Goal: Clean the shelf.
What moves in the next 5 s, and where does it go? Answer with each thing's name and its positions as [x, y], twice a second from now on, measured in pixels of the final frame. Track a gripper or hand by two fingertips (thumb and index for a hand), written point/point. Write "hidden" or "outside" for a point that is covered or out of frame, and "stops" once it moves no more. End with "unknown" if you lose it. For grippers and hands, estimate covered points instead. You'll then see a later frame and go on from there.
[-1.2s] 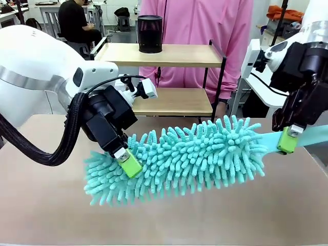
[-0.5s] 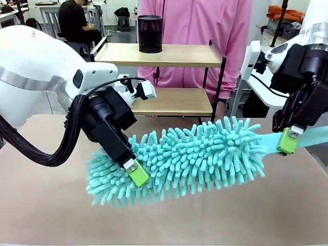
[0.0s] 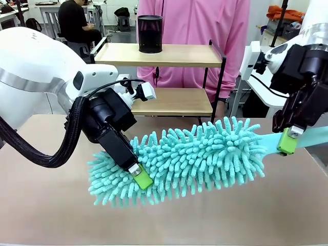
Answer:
turquoise microfiber duster: [213, 157] [213, 158] [185, 155] [136, 124] [27, 36] [7, 43] [16, 69] [27, 93] [27, 92] [27, 91] [29, 89]
hand on the left: outside outside outside outside outside outside outside [64, 61]/[67, 76] [58, 70]/[62, 76] [57, 67]/[62, 75] [59, 65]/[64, 73]
robot's left gripper: [150, 187]/[153, 188] [150, 188]/[152, 188] [125, 184]/[129, 184] [87, 162]/[91, 163] outside/[4, 89] outside [19, 91]/[21, 96] [23, 95]/[25, 101] [23, 95]/[25, 100] [18, 87]/[24, 108] [18, 83]/[25, 113]
robot's right gripper: [280, 153]/[284, 152] [275, 152]/[300, 139] [290, 115]/[308, 91] [325, 124]/outside [320, 124]/outside stops

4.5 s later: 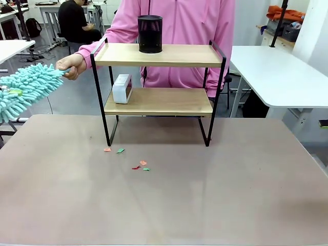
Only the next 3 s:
turquoise microfiber duster: [27, 91] [29, 89] [32, 88] [78, 59] [125, 31] [138, 28] [141, 26]
hand on the left: [57, 67]/[62, 75] [59, 65]/[64, 73] [61, 63]/[67, 71] [100, 63]/[105, 70] [138, 63]/[143, 68] [150, 63]/[156, 68] [150, 63]/[157, 69]
robot's left gripper: [18, 87]/[24, 108] [18, 83]/[25, 113] [16, 82]/[23, 113] [24, 110]/[35, 142] [87, 113]/[90, 140] [83, 106]/[86, 133] [87, 108]/[90, 135]
robot's right gripper: [320, 124]/outside [320, 124]/outside [320, 124]/outside [320, 124]/outside [317, 124]/outside [294, 124]/[305, 93] [301, 122]/[313, 90]

